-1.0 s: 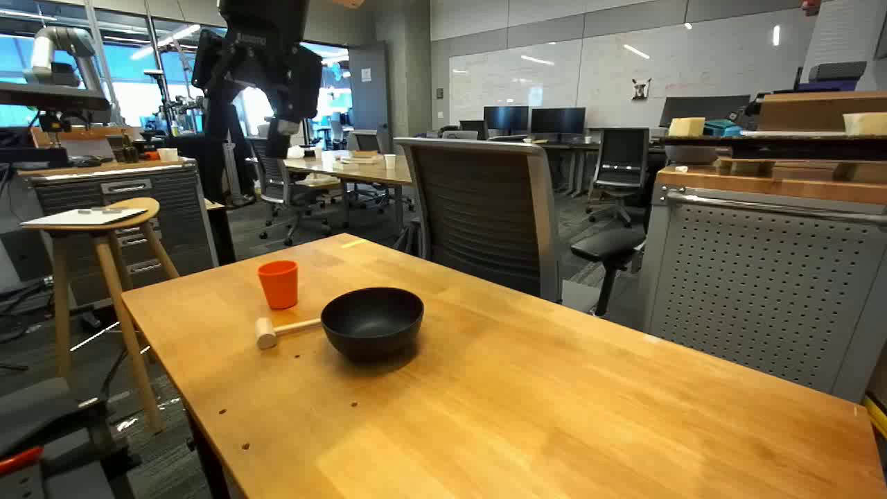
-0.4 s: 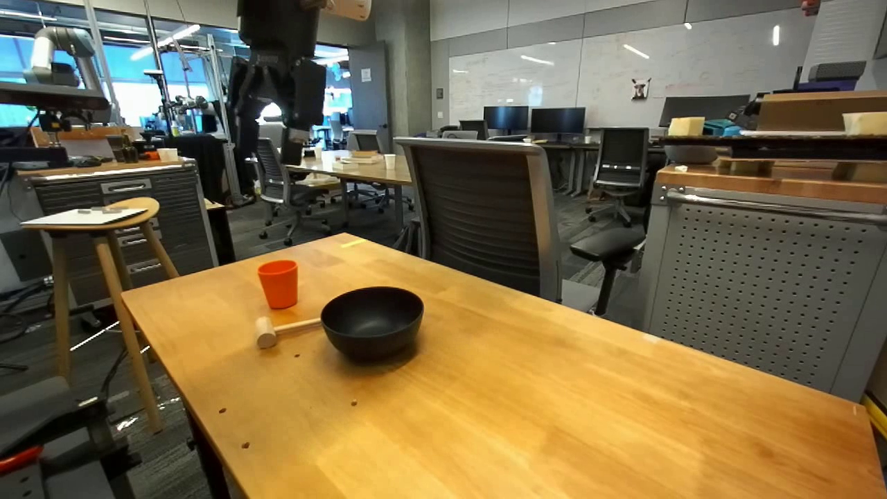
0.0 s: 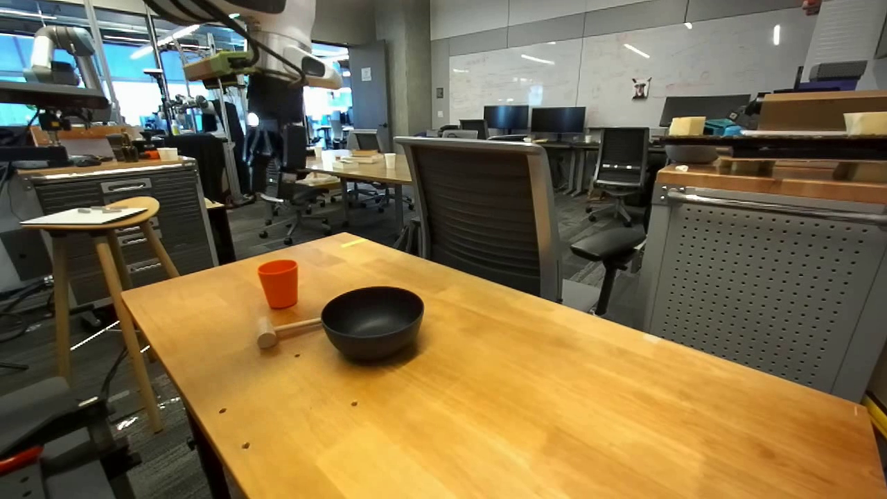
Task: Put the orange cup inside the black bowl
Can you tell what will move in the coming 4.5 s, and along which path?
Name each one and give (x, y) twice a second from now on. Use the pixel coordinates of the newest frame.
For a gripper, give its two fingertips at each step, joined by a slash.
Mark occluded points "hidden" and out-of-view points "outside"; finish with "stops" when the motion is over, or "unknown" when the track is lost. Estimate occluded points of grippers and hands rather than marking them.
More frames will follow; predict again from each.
orange cup: (279, 284) (279, 284) (279, 284) (277, 284) (273, 284) (277, 279) (323, 245) (364, 222) (350, 277) (349, 309)
gripper: (286, 199)/(260, 194) (286, 238)/(262, 235) (312, 265)/(289, 263) (288, 280)/(269, 274) (277, 288)/(268, 285) (280, 283)/(278, 282) (333, 230)/(331, 230) (375, 208)/(373, 208) (352, 274)/(352, 274) (351, 311)/(350, 309)

